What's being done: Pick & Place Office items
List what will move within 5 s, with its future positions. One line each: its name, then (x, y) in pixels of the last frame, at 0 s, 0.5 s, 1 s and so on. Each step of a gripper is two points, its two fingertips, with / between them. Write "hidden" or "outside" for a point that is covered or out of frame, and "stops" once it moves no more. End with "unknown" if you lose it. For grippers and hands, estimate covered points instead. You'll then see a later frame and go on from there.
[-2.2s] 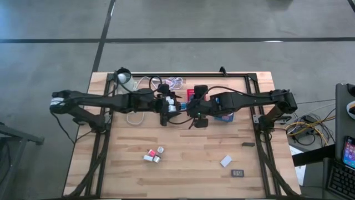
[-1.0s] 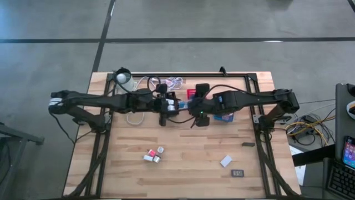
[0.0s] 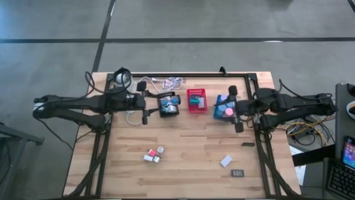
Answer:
blue hourglass with black caps: (169, 102) (169, 103) (169, 104) (169, 106) (169, 109) (170, 110) (171, 110) (171, 111) (171, 111) (171, 112) (184, 110)
robot's left gripper: (160, 94)/(161, 104) (158, 95)/(159, 105) (159, 97)/(159, 107) (159, 99)/(159, 109) (158, 101)/(157, 111) (158, 101)/(157, 111) (162, 102)/(160, 112) (162, 102)/(160, 112) (162, 103)/(160, 112) (160, 97)/(157, 116) (143, 101)/(141, 111)
robot's right gripper: (215, 118)/(214, 106) (224, 119)/(223, 110) (223, 122)/(221, 113) (221, 122)/(220, 113) (211, 121)/(211, 108) (191, 120)/(191, 107) (179, 116)/(179, 104) (178, 116)/(178, 105) (178, 116)/(178, 108) (178, 116)/(178, 108) (190, 113)/(189, 104)

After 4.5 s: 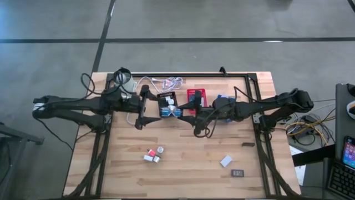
blue hourglass with black caps: (171, 112) (184, 110) (197, 109) (209, 108) (221, 109) (222, 110) (220, 110) stops
robot's left gripper: (160, 97)/(157, 116) (143, 101)/(141, 111) (141, 114)/(141, 114) (143, 118)/(143, 118) stops
robot's right gripper: (178, 116)/(178, 108) (190, 113)/(189, 104) (204, 113)/(203, 104) (219, 113)/(218, 105) (227, 116)/(227, 108) (225, 117)/(224, 109) (224, 117)/(223, 110) (223, 117)/(222, 110) (223, 117)/(222, 110) stops

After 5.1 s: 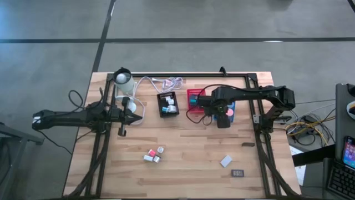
robot's right gripper: (221, 119)/(220, 112) (222, 121)/(220, 111) (222, 118)/(220, 108) (220, 117)/(219, 107) (211, 120)/(210, 113) (214, 124)/(211, 113) (214, 122)/(210, 111) (215, 121)/(212, 113) (215, 116)/(214, 114) (216, 113)/(216, 112) (218, 110)/(218, 109)

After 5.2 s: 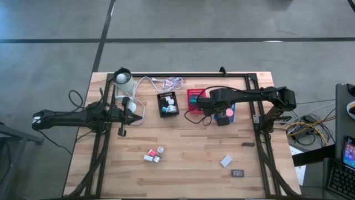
robot's left gripper: (142, 117)/(142, 118) (142, 117)/(142, 118) (142, 117)/(142, 118) (141, 107)/(141, 108) (138, 104)/(138, 104) (138, 103)/(138, 103) (136, 102)/(136, 102) (136, 106)/(136, 106) (138, 113)/(138, 113) stops
robot's right gripper: (218, 110)/(218, 109) (219, 109)/(218, 108) (213, 109)/(213, 108) (217, 105)/(216, 104) (230, 104)/(230, 103) (229, 107)/(229, 106) (229, 109)/(229, 108) (227, 111)/(227, 110) (227, 109)/(227, 108) (229, 113)/(228, 112) (227, 108)/(227, 107)

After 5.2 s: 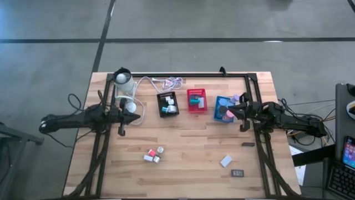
robot's right gripper: (228, 108)/(228, 107) (227, 110)/(227, 108) (226, 111)/(226, 110) (231, 114)/(231, 112) (228, 114)/(228, 113) (233, 126)/(233, 126) (230, 143)/(230, 142) (226, 157)/(225, 152) (228, 165)/(226, 157) (228, 166)/(225, 158) (225, 164)/(223, 159)

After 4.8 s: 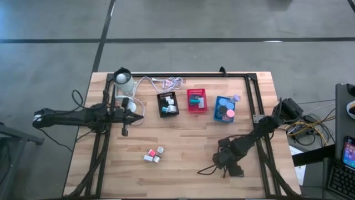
small white box: hidden (210, 157) (204, 139) (216, 117) (227, 109) (231, 111) (232, 112) (231, 110) (230, 108) (230, 107) (222, 101)
robot's left gripper: (144, 117)/(144, 118) (144, 117)/(144, 118) (144, 117)/(144, 118) (143, 116)/(143, 117) (142, 114)/(142, 114) (142, 109)/(142, 110) stops
robot's right gripper: (227, 165)/(225, 159) (216, 164)/(214, 159) (204, 145)/(201, 140) (214, 119)/(213, 113) (227, 113)/(226, 107) (229, 114)/(229, 108) (232, 116)/(231, 110) (229, 115)/(229, 110) (228, 114)/(228, 108) (228, 113)/(228, 108) (221, 105)/(223, 100)

